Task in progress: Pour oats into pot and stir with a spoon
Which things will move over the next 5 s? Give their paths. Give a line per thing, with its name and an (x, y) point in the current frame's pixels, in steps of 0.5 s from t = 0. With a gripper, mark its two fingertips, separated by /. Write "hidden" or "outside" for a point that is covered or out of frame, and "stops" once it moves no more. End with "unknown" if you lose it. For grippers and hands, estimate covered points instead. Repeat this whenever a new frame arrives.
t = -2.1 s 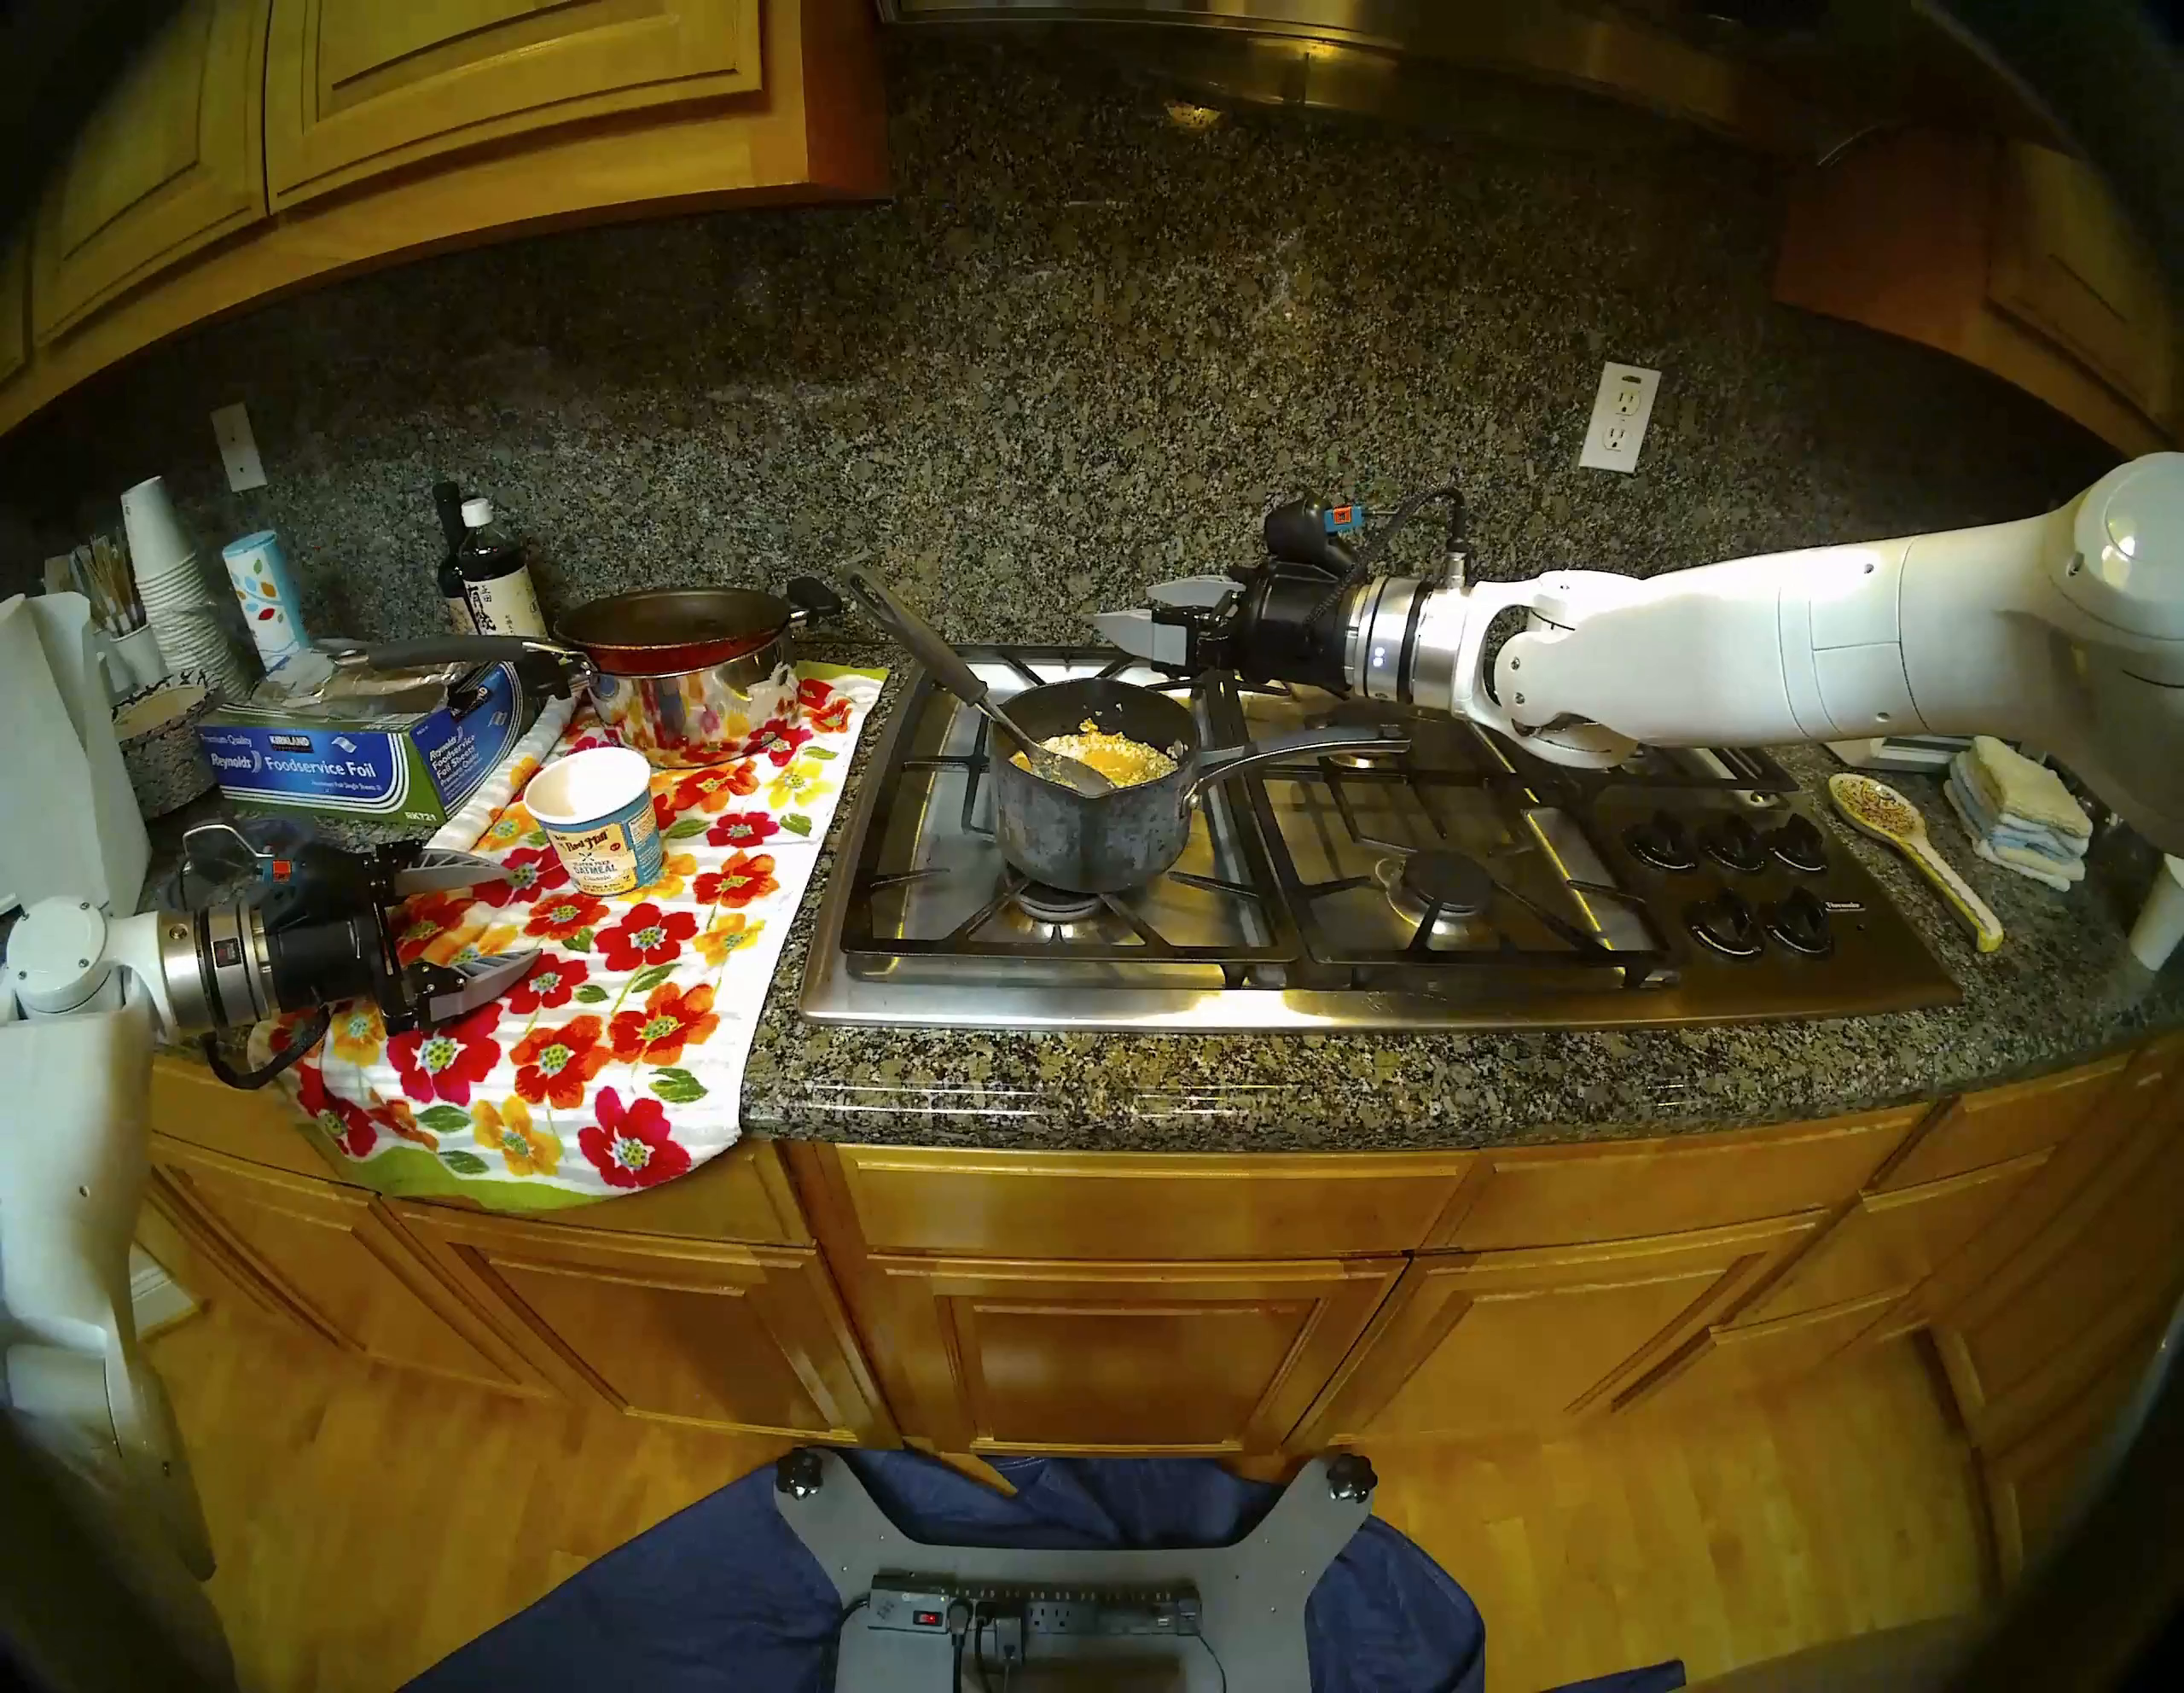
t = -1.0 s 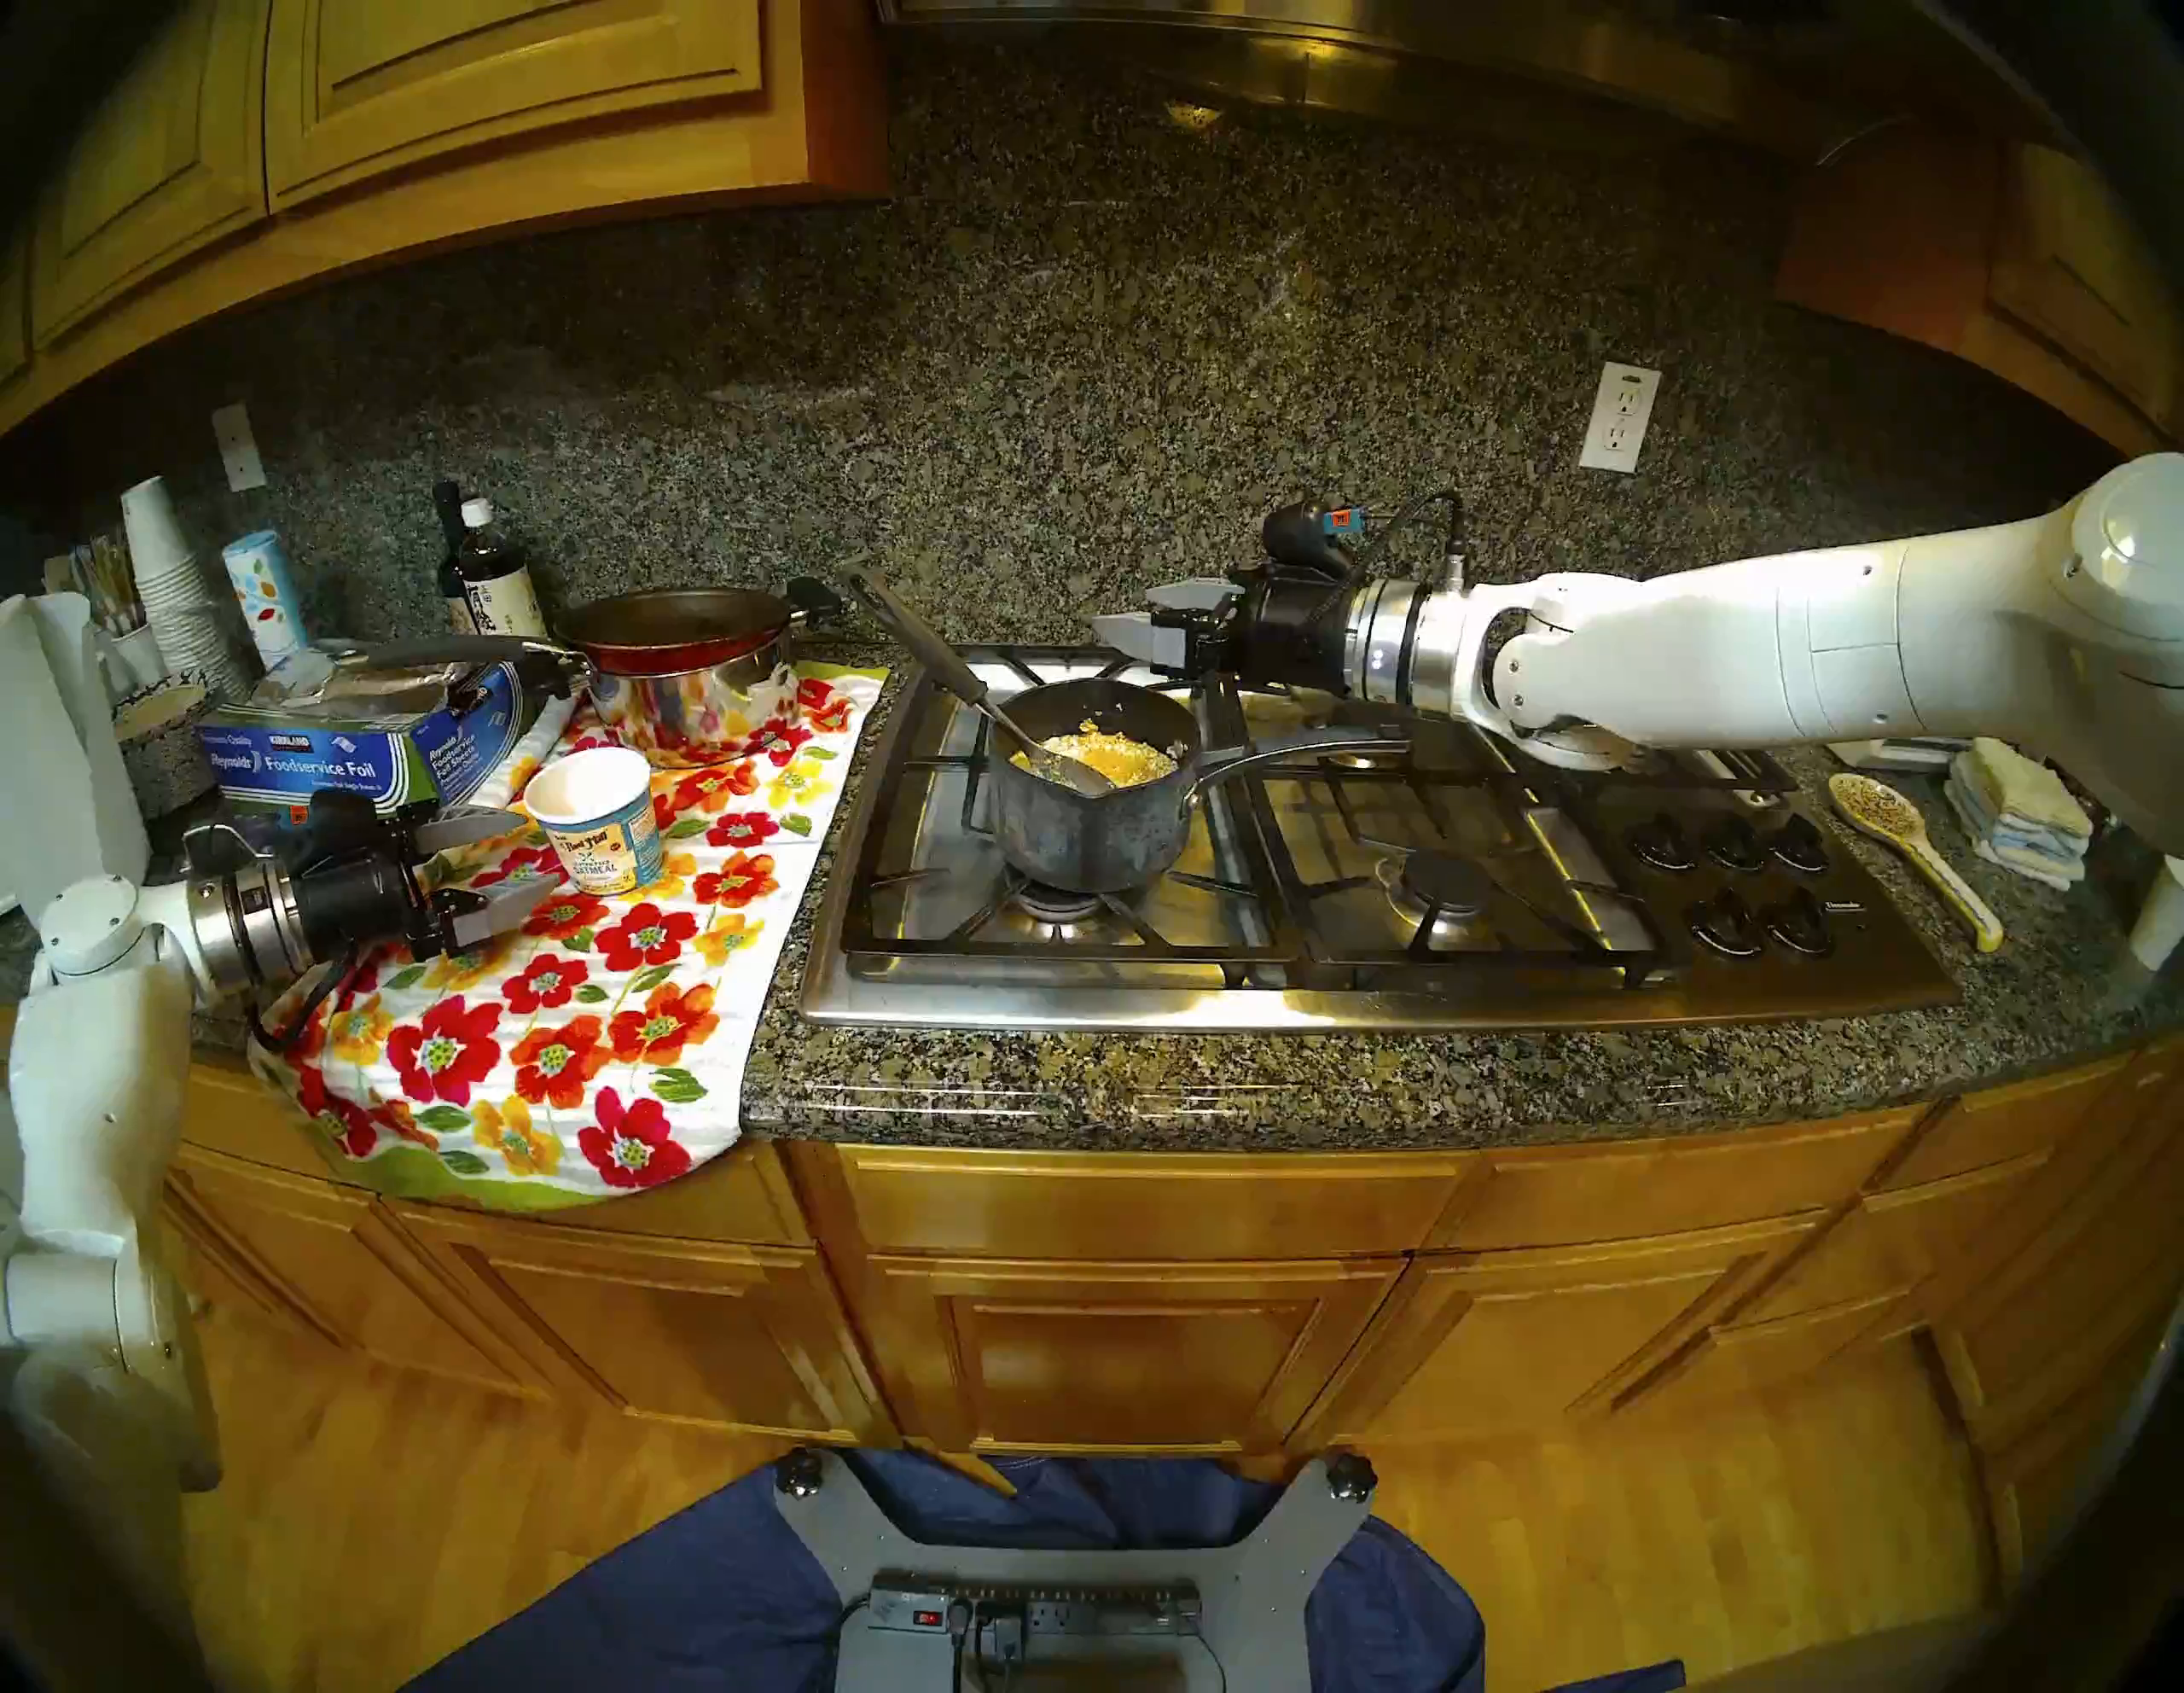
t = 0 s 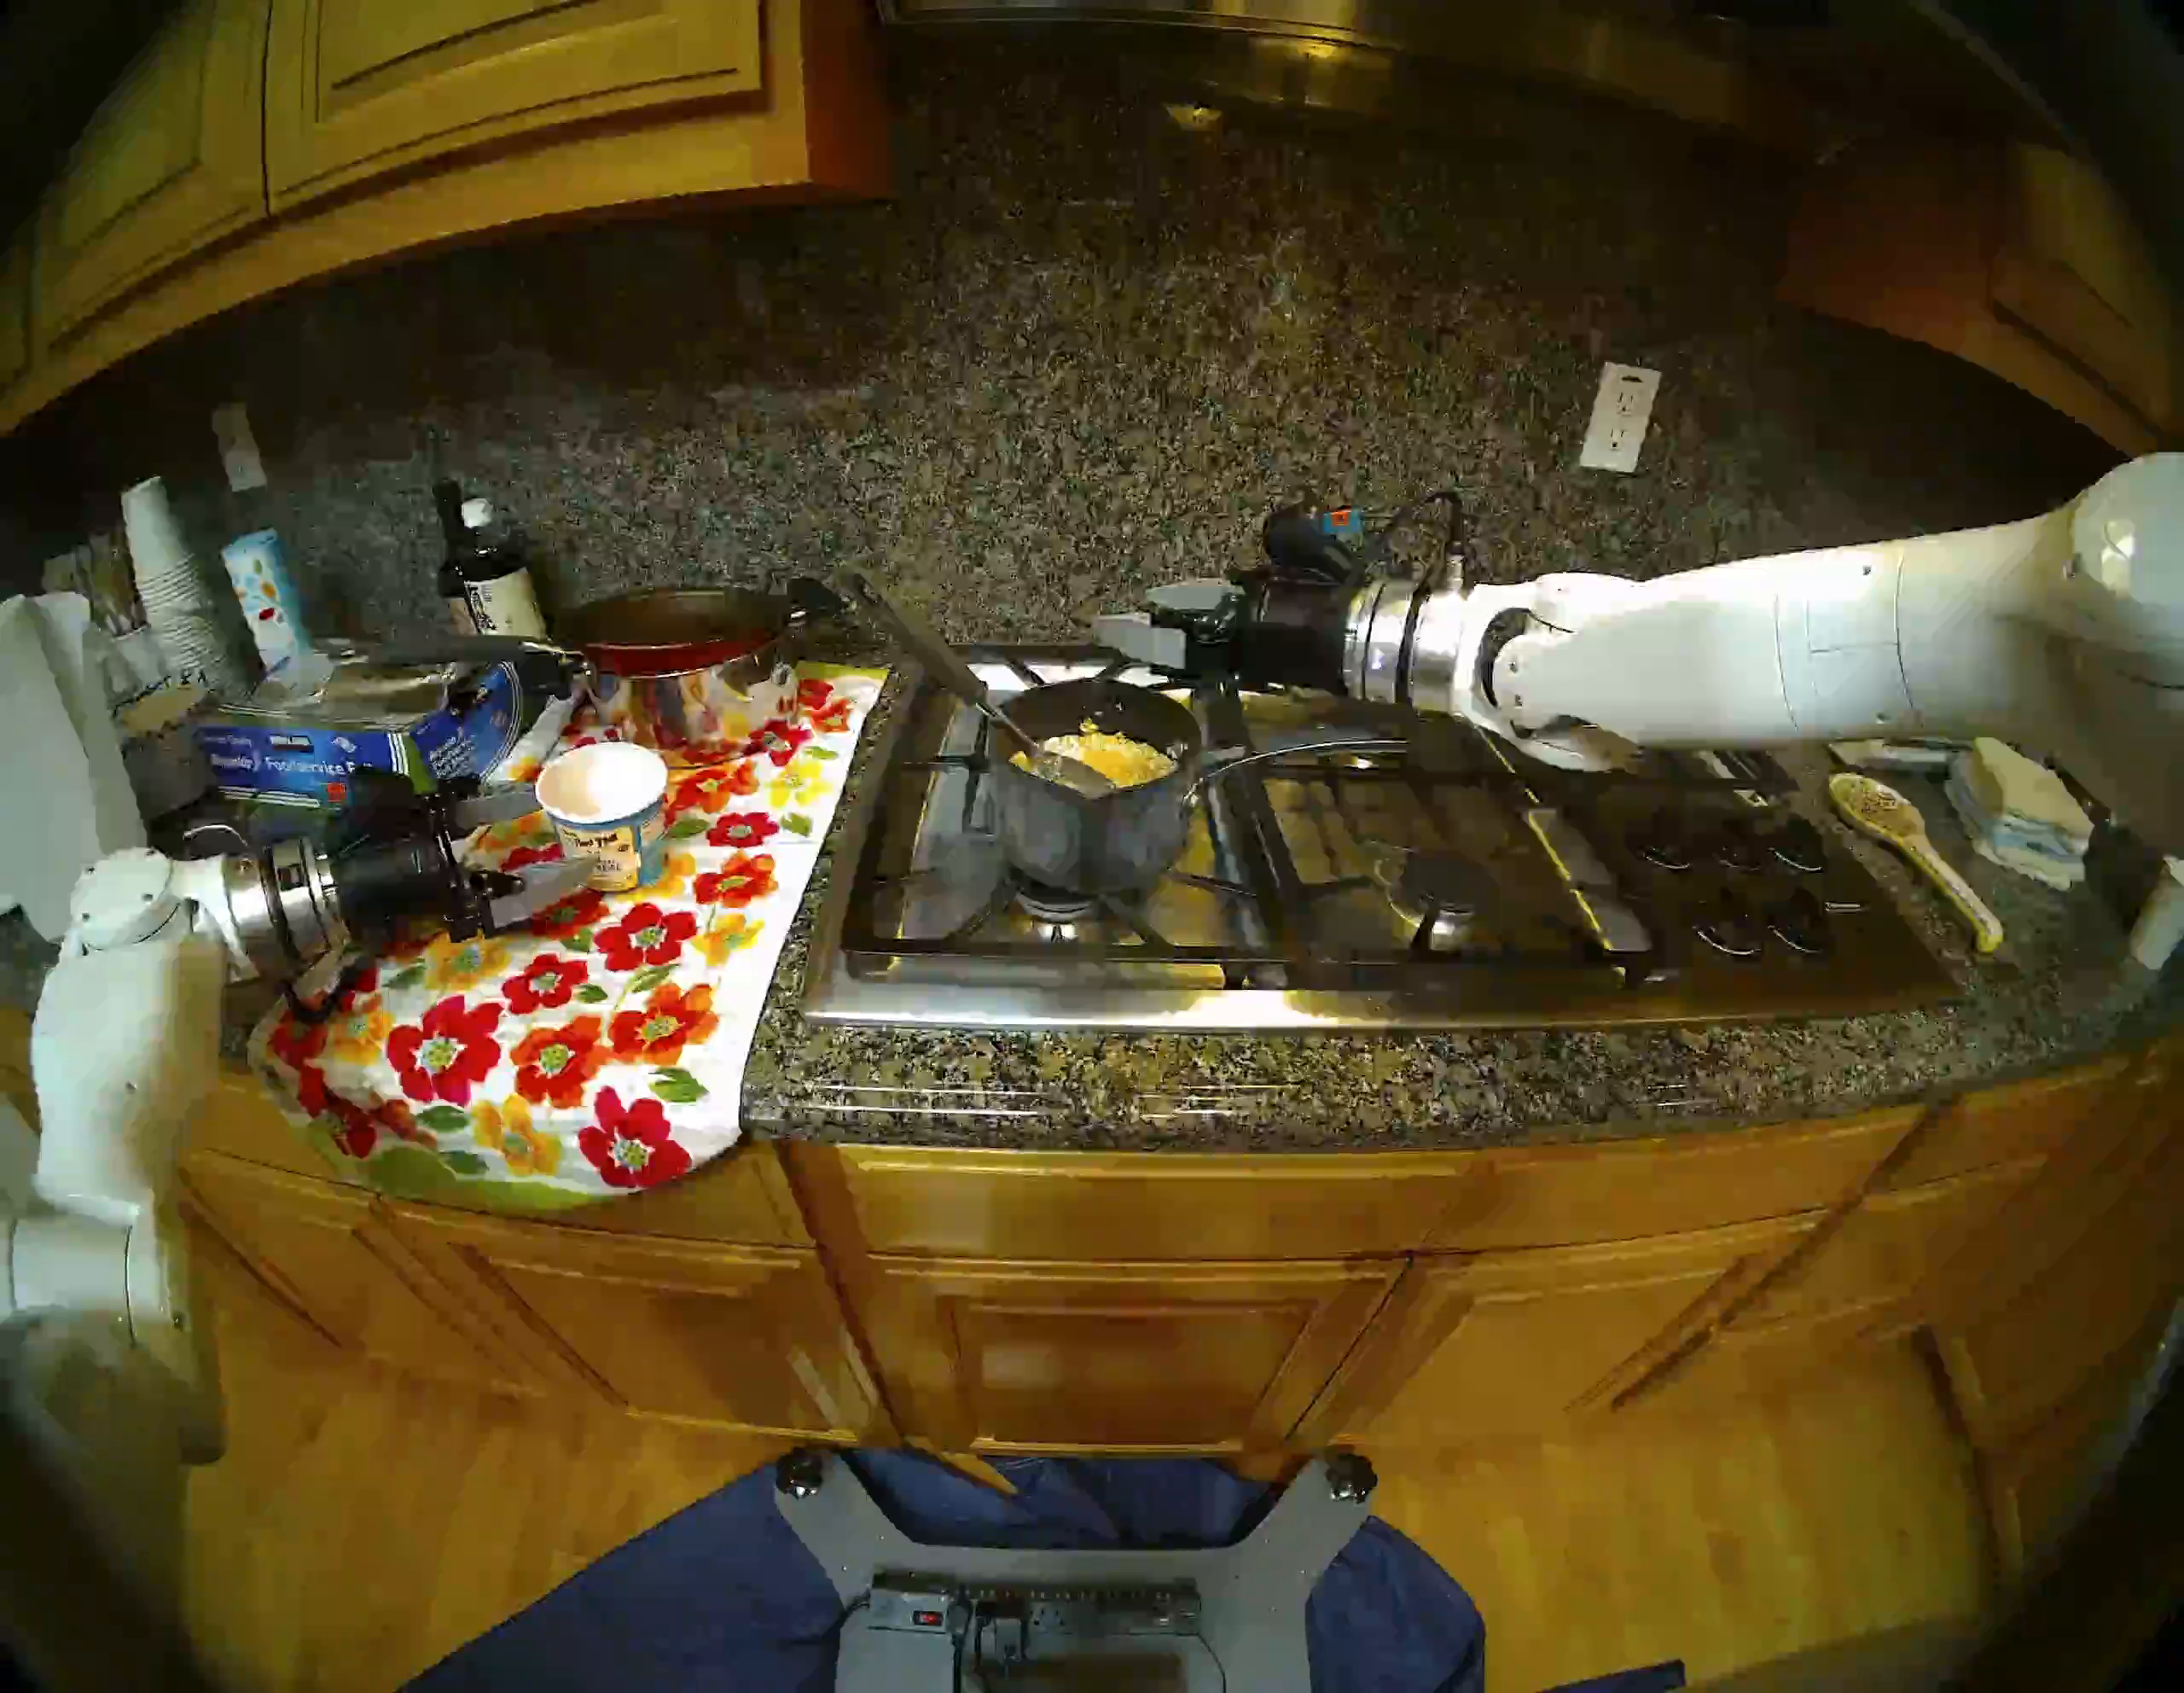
blue and white oatmeal cup: (607, 816) (605, 816) (603, 816) (601, 816) (605, 816) (608, 817) (619, 806) (641, 774) (694, 749) (751, 731) (822, 734)
robot's left gripper: (520, 807)/(547, 871) (520, 818)/(548, 881) (522, 813)/(551, 876) (530, 806)/(559, 867) (546, 805)/(574, 866) (555, 812)/(575, 861) (563, 806)/(579, 858) (583, 762)/(593, 819) (643, 734)/(644, 798) (689, 710)/(683, 778) (762, 708)/(758, 771)

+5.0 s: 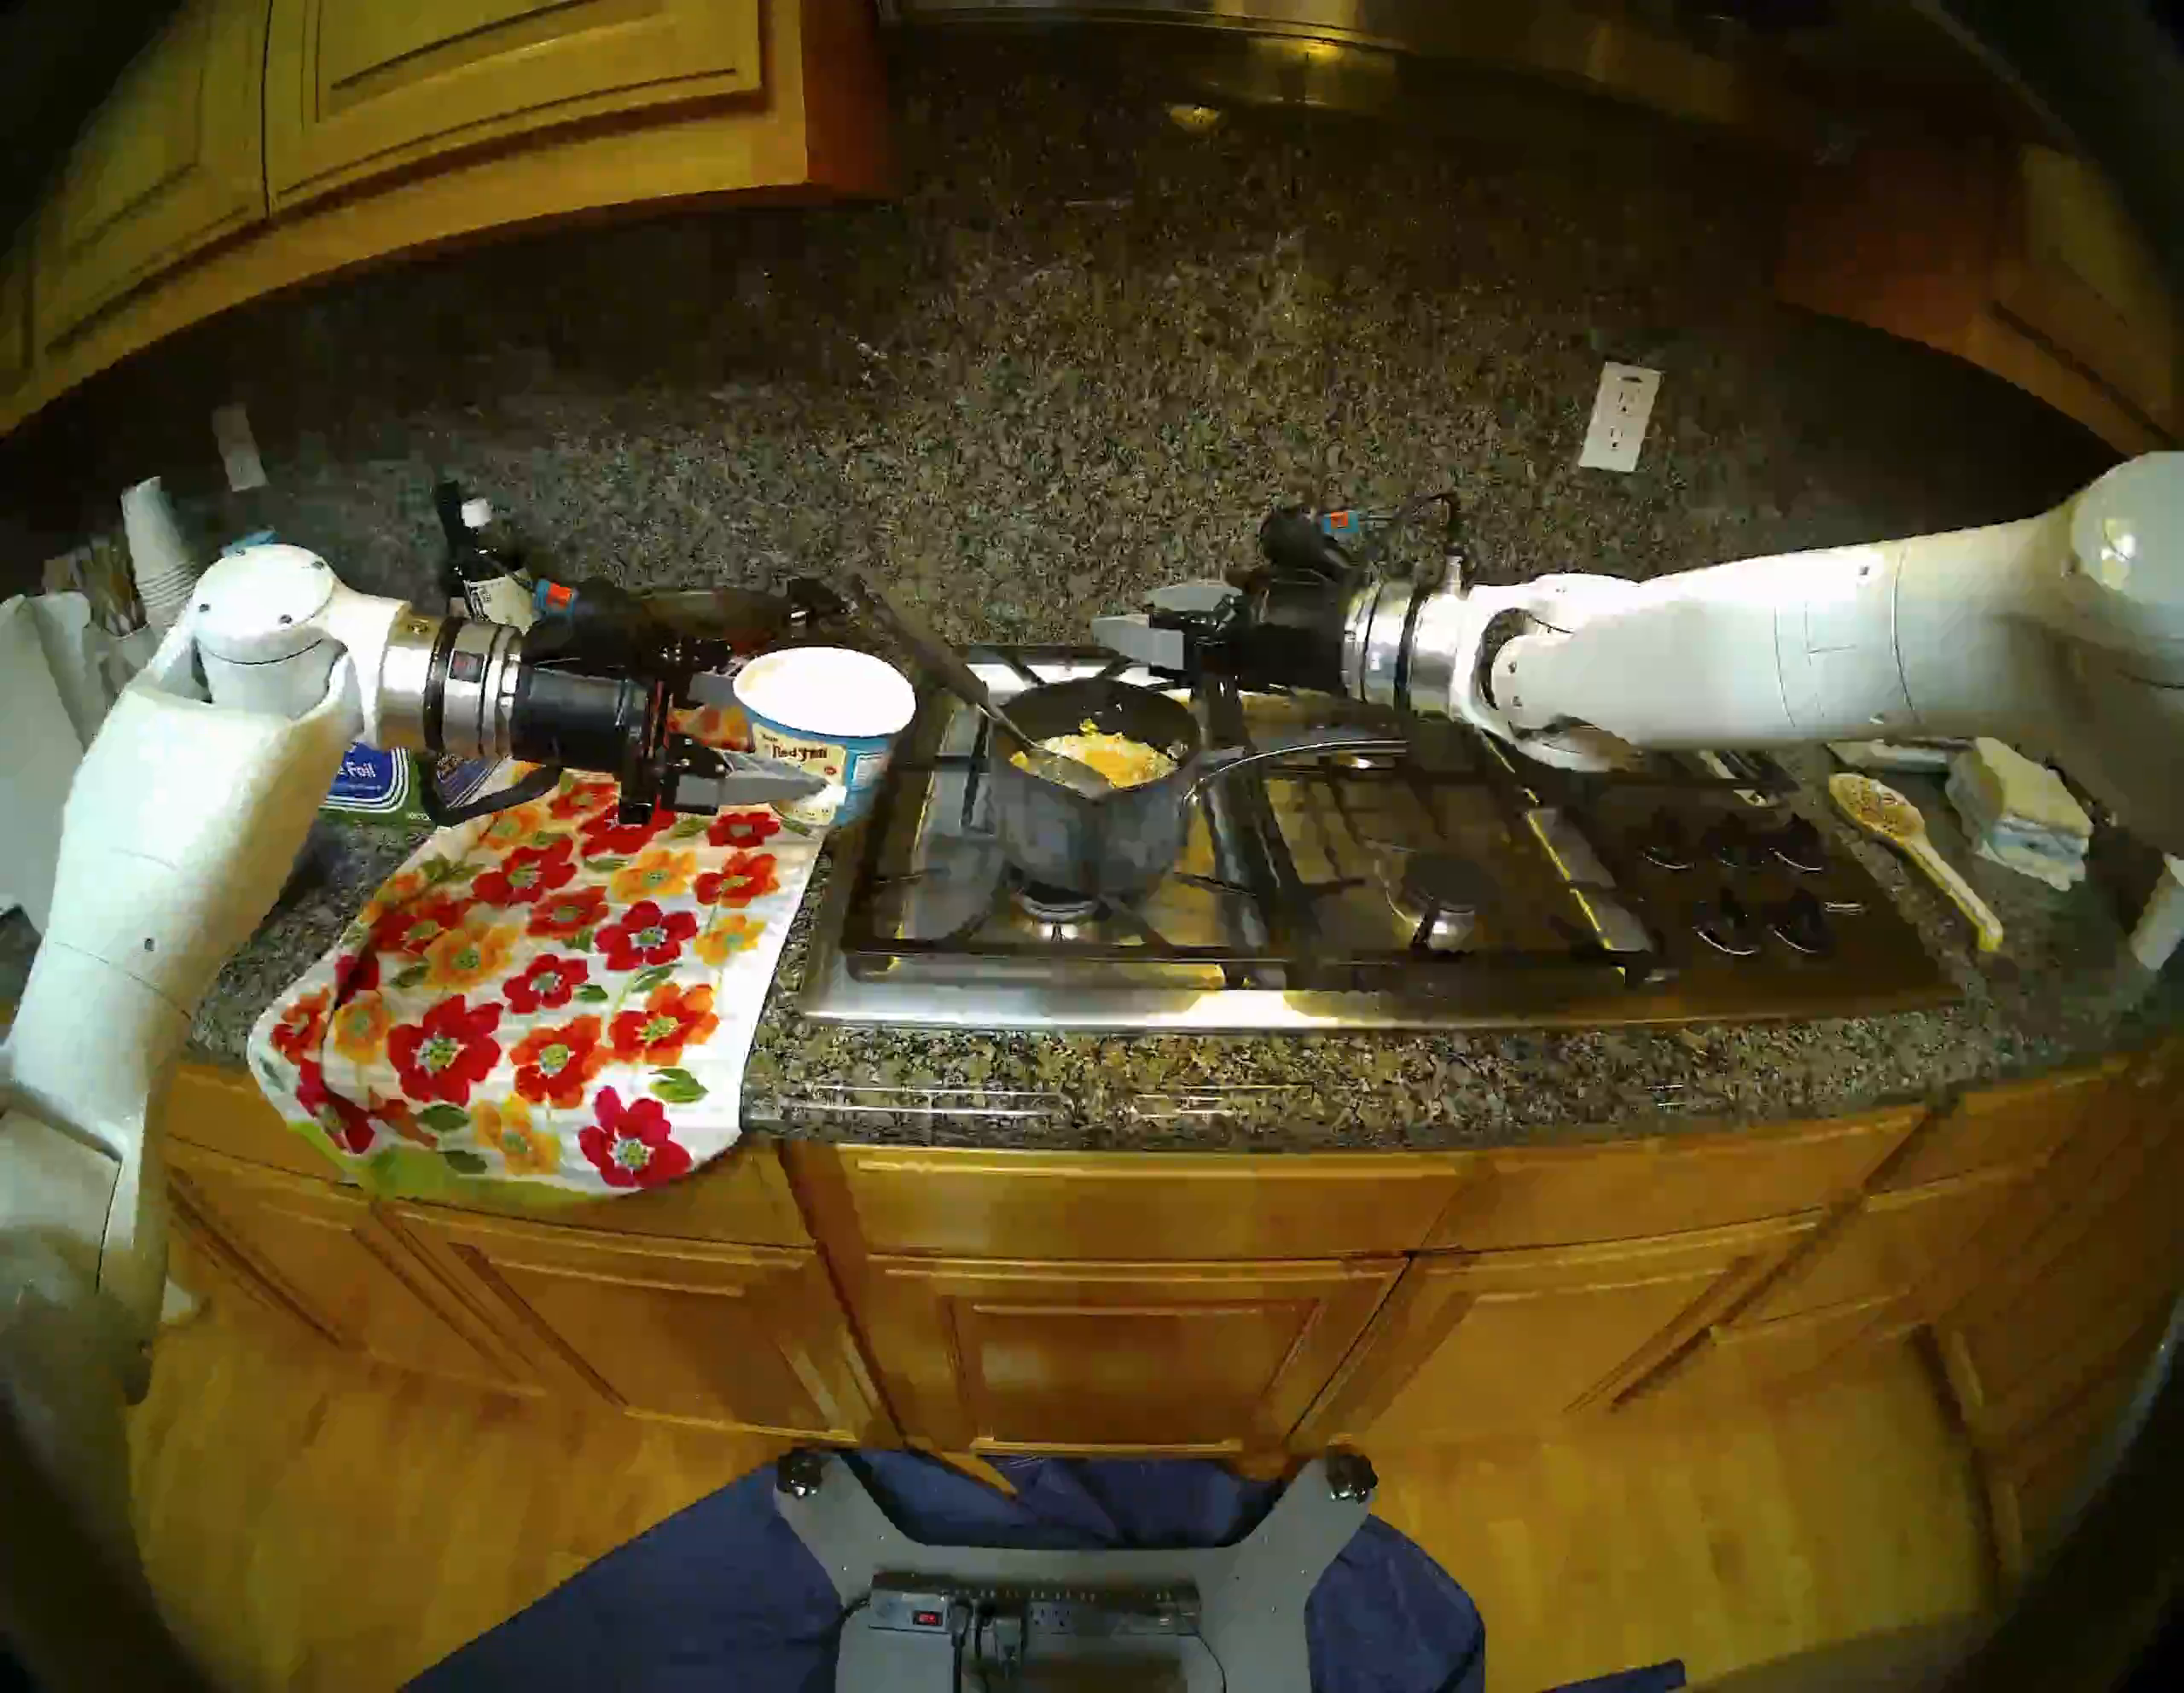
blue and white oatmeal cup: (822, 734) (867, 669) (850, 626) (833, 582) (814, 555) (802, 554) (802, 555) (802, 553) (824, 561) (854, 566) (893, 547)
robot's left gripper: (762, 708)/(758, 771) (802, 643)/(805, 704) (795, 608)/(798, 666) (782, 555)/(785, 613) (742, 521)/(748, 577) (737, 532)/(743, 588) (736, 513)/(742, 568) (736, 518)/(741, 573) (756, 526)/(762, 580) (795, 531)/(800, 586) (835, 506)/(838, 564)

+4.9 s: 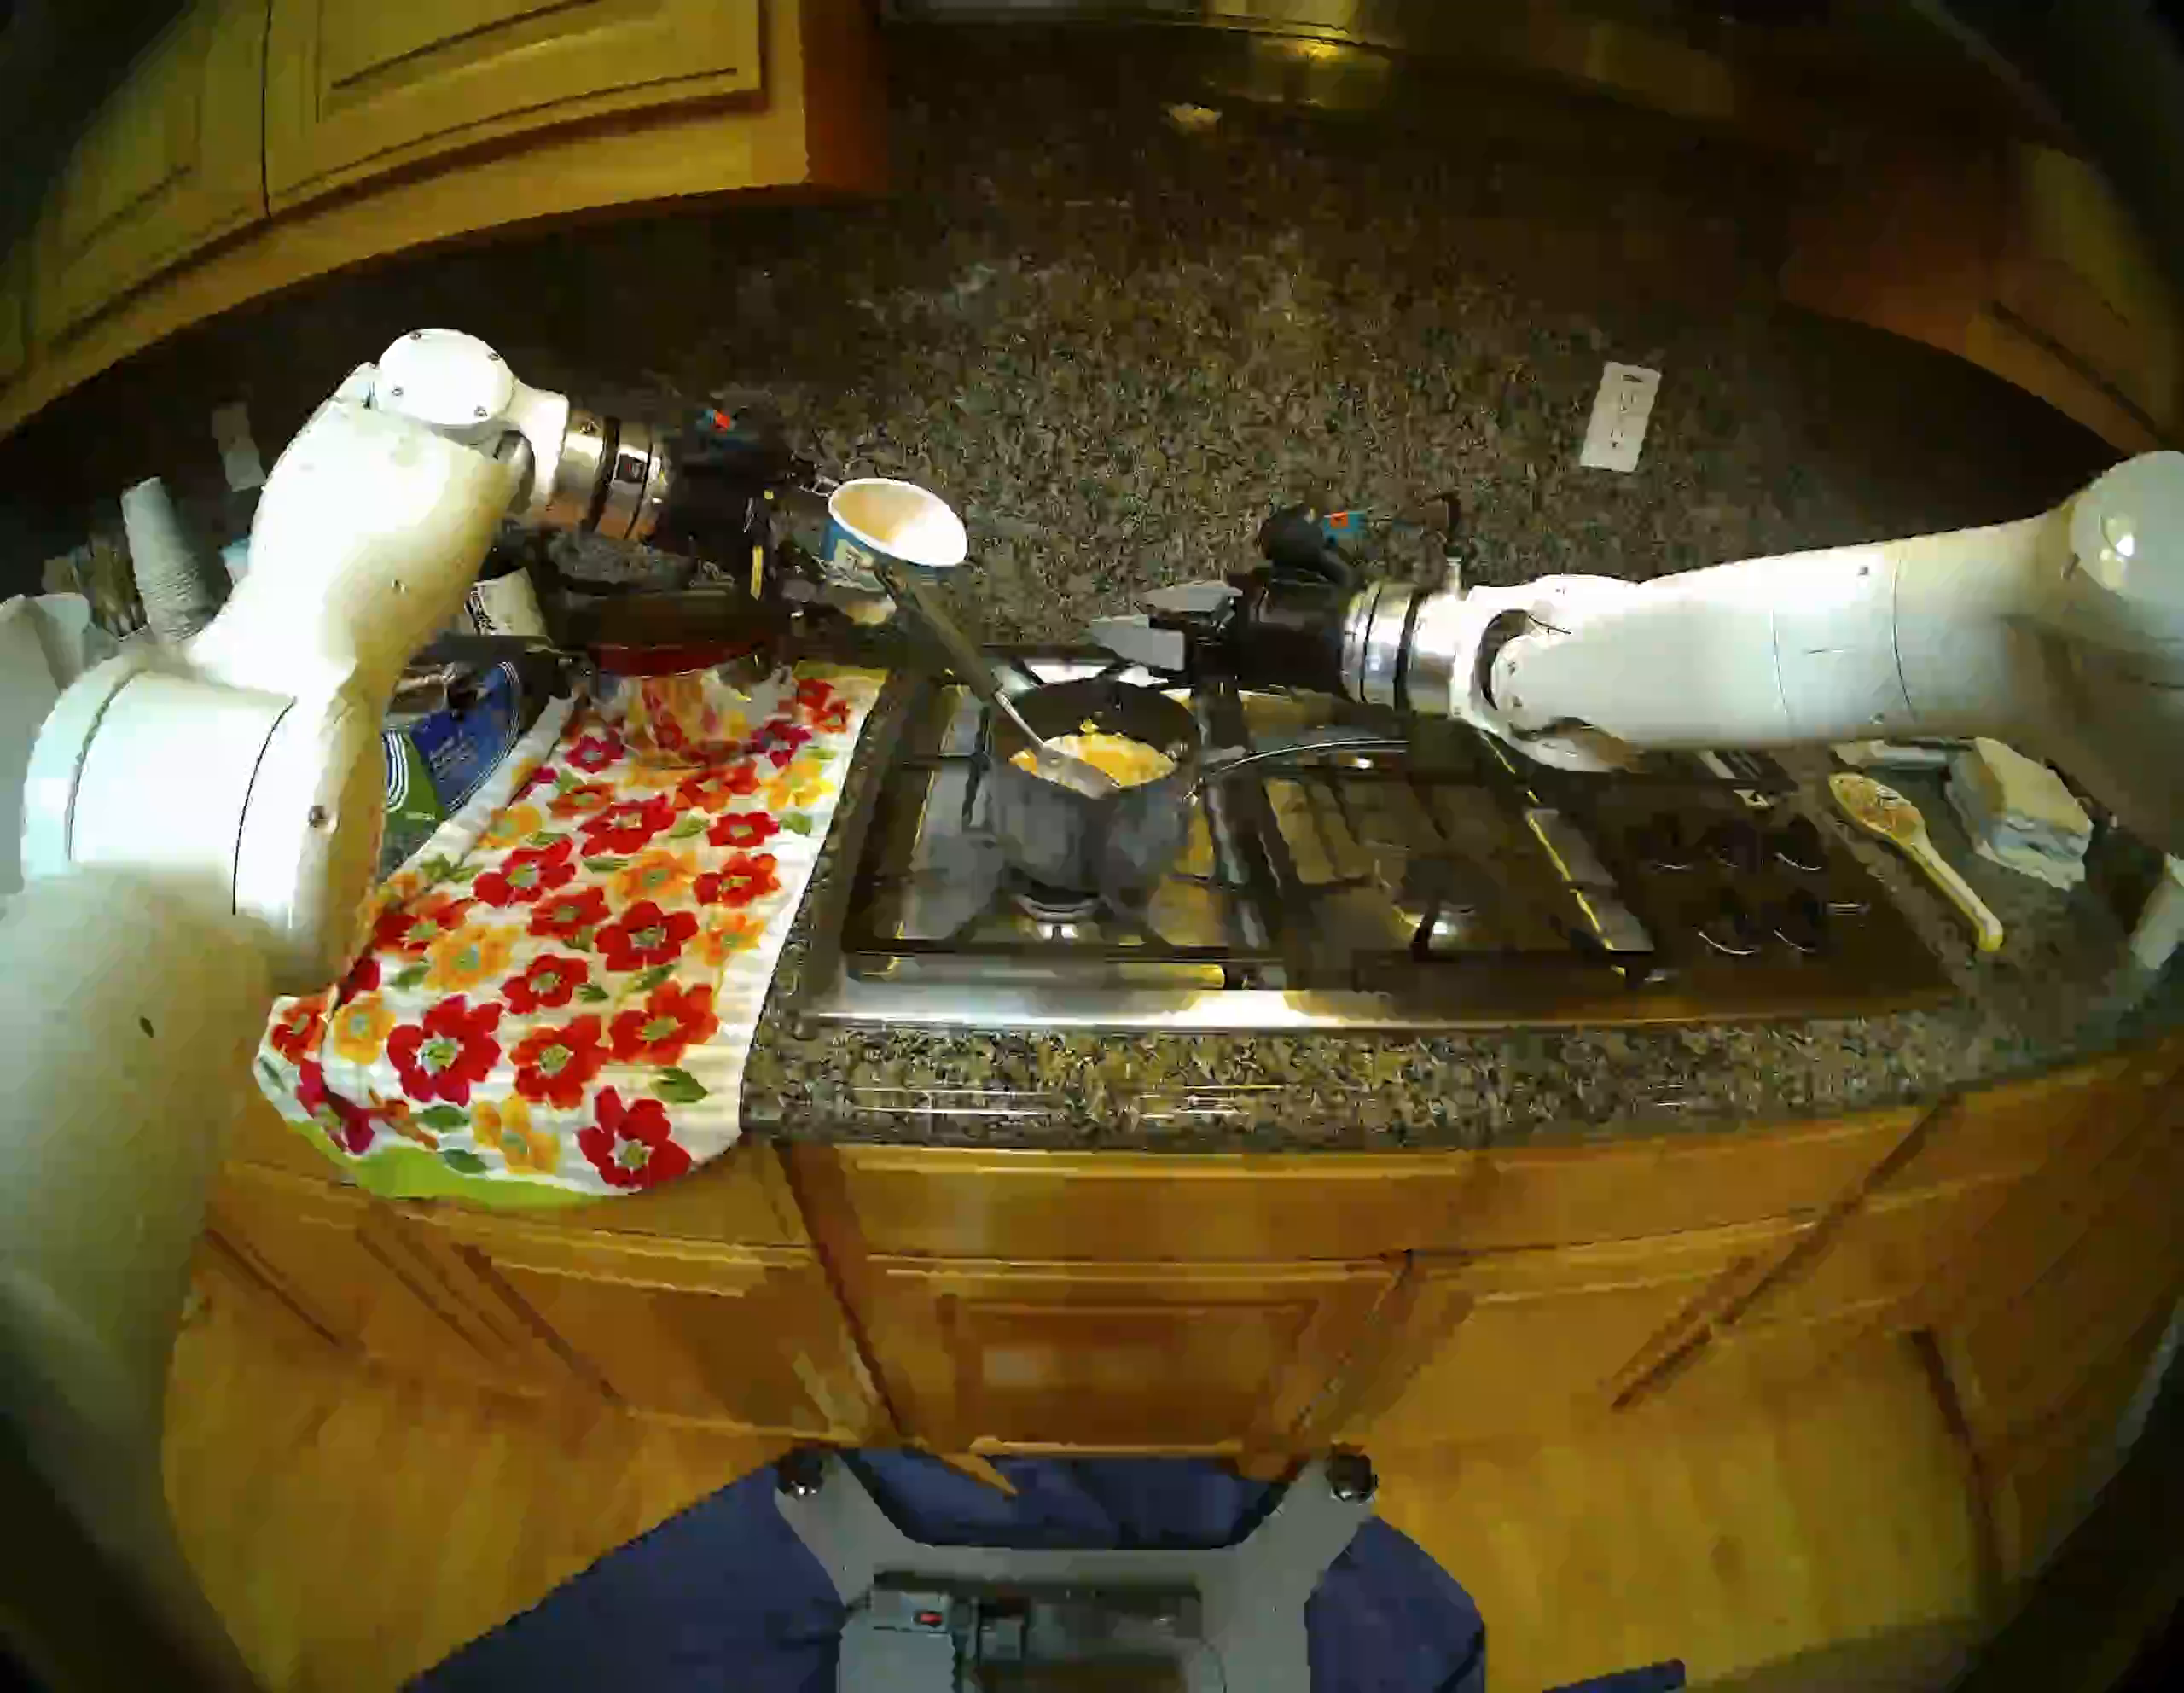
blue and white oatmeal cup: (887, 550) (915, 536) (910, 536) (906, 536) (882, 532) (852, 515) (843, 489) (869, 471) (905, 484) (931, 516) (957, 548)
robot's left gripper: (828, 510)/(831, 568) (859, 493)/(860, 553) (875, 488)/(872, 549) (865, 487)/(862, 549) (823, 491)/(821, 553) (791, 475)/(789, 537) (782, 443)/(779, 507) (814, 423)/(808, 490) (850, 436)/(843, 506) (882, 467)/(872, 540) (907, 492)/(896, 566)

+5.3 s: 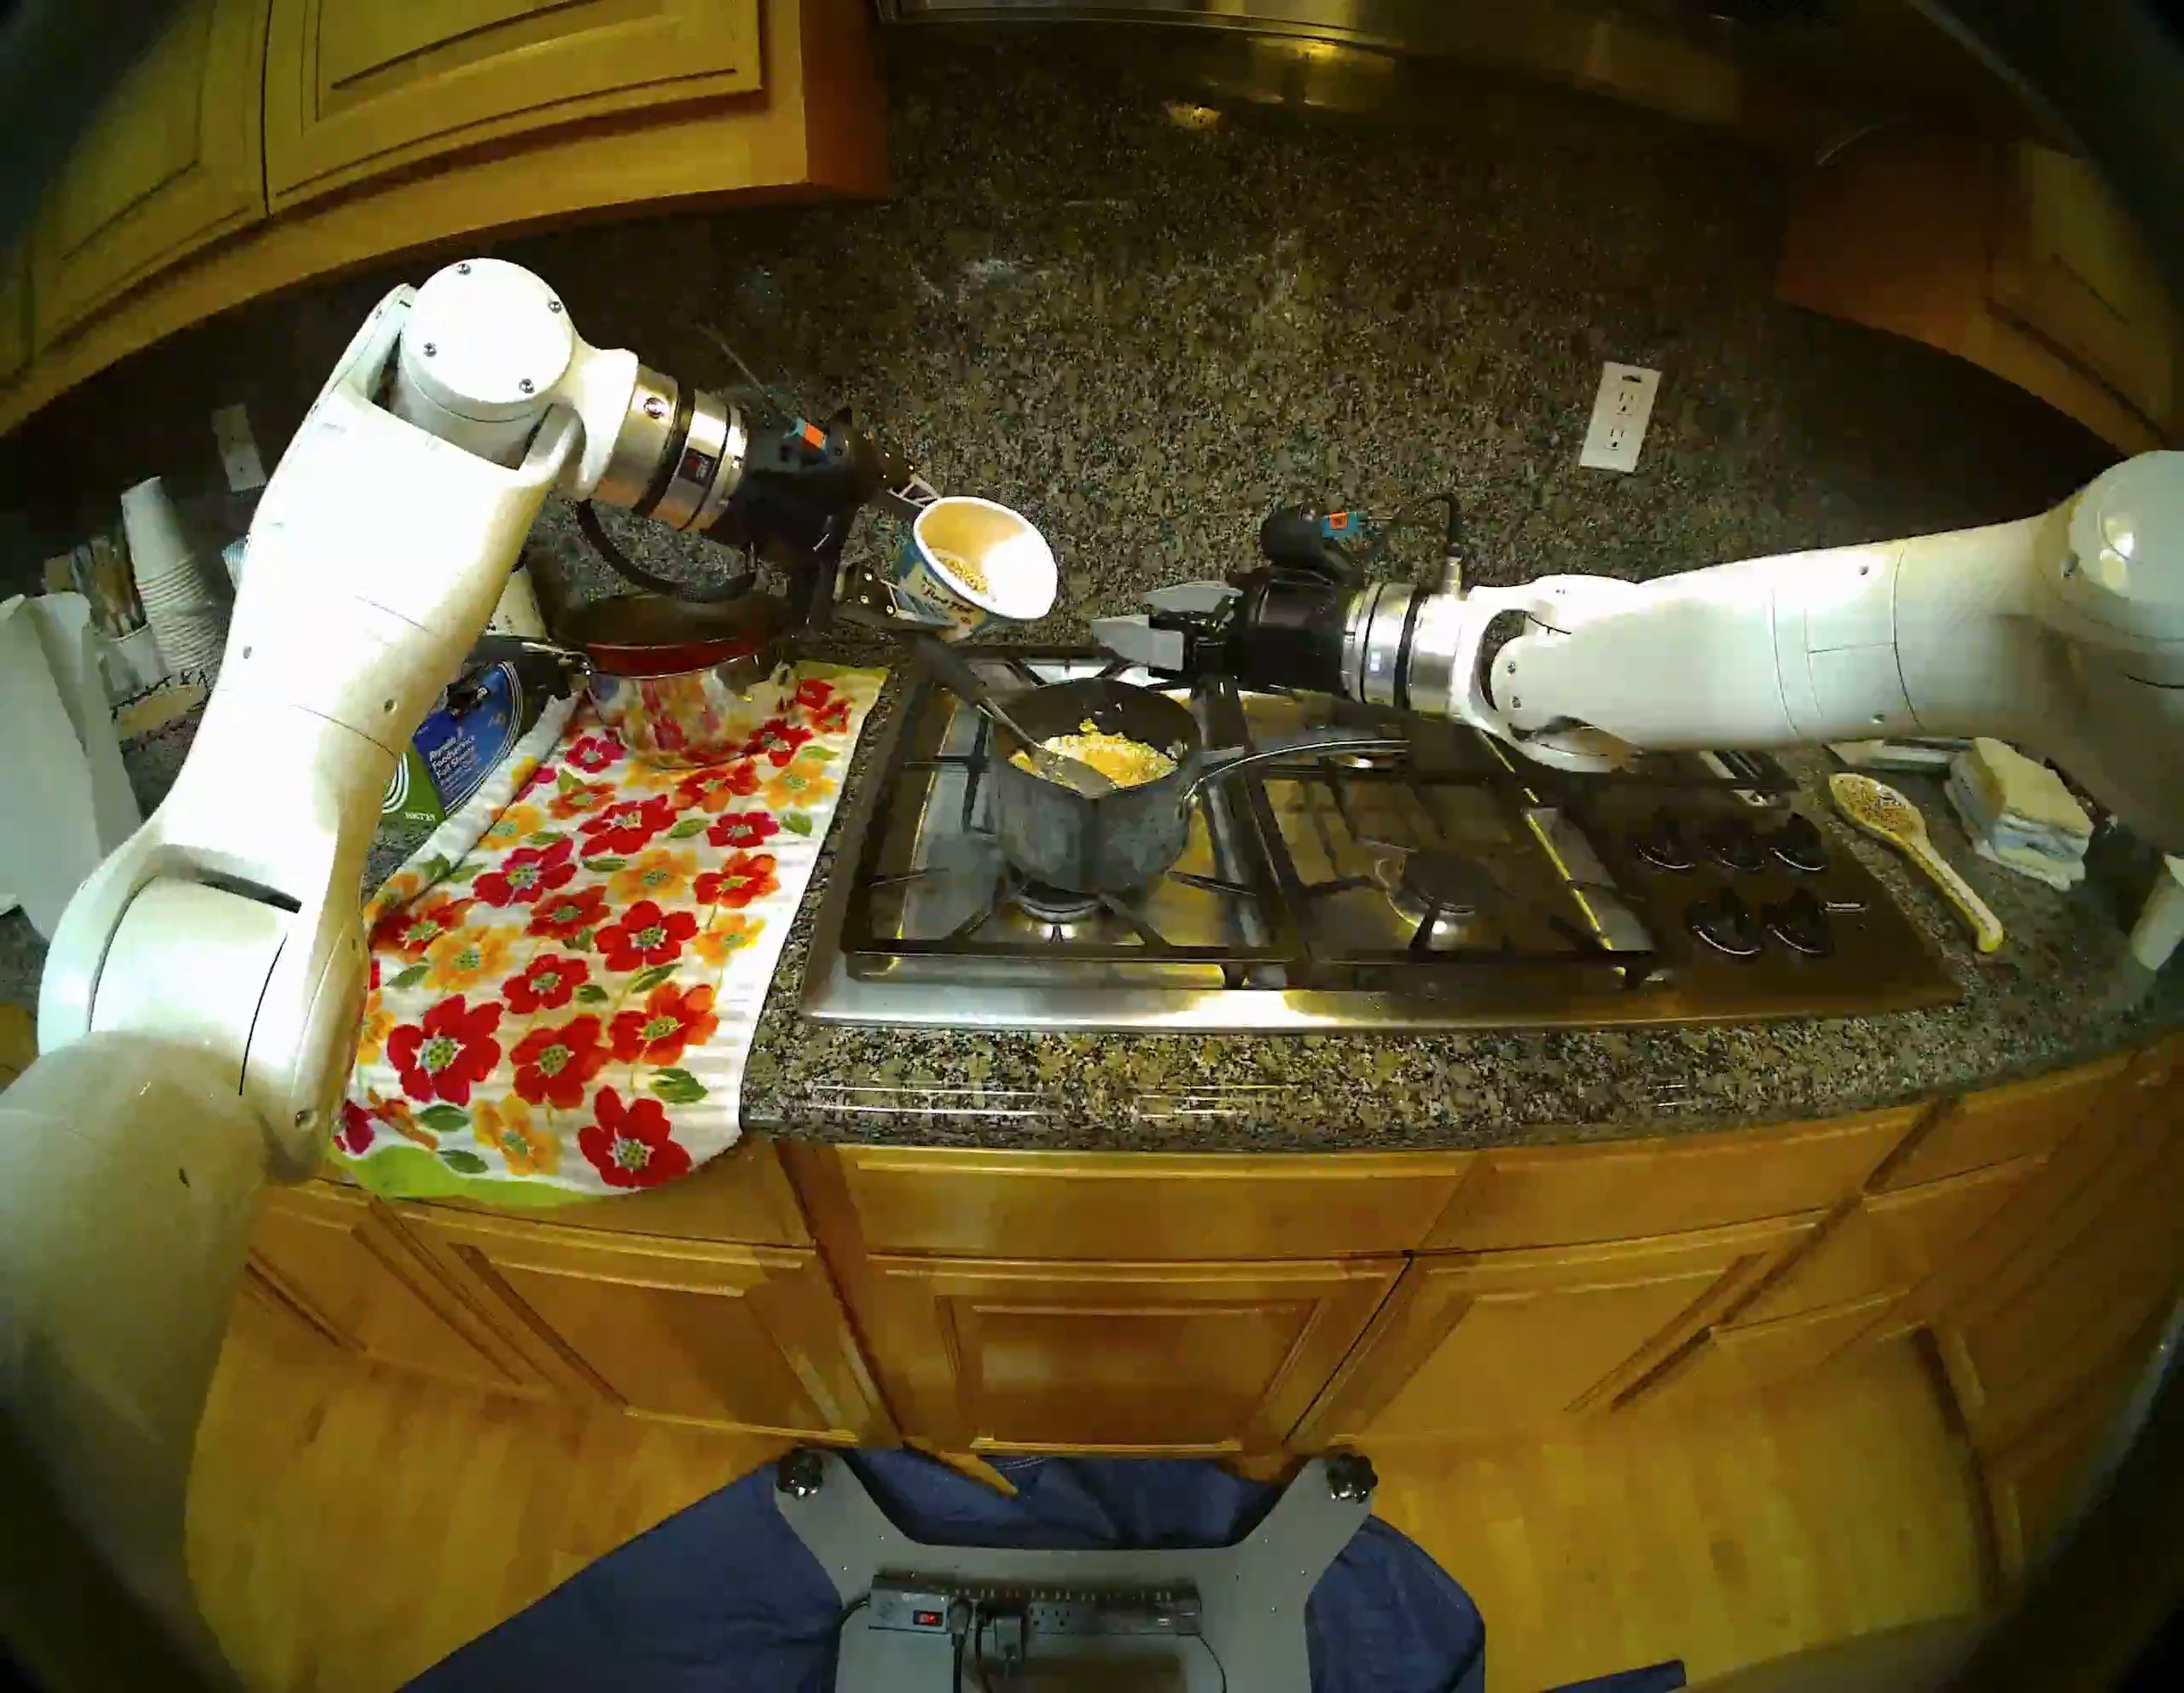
blue and white oatmeal cup: (973, 567) (991, 582) (1010, 597) (1015, 605) (1021, 610) (1030, 609) (1034, 608) (1037, 605) (1051, 596) stops
robot's left gripper: (916, 519)/(904, 592) (951, 542)/(936, 614) (965, 547)/(945, 619) (972, 553)/(947, 624) (981, 558)/(954, 628) (993, 559)/(963, 628) (999, 549)/(966, 617) (1001, 545)/(965, 612) (1017, 540)/(978, 606) stops

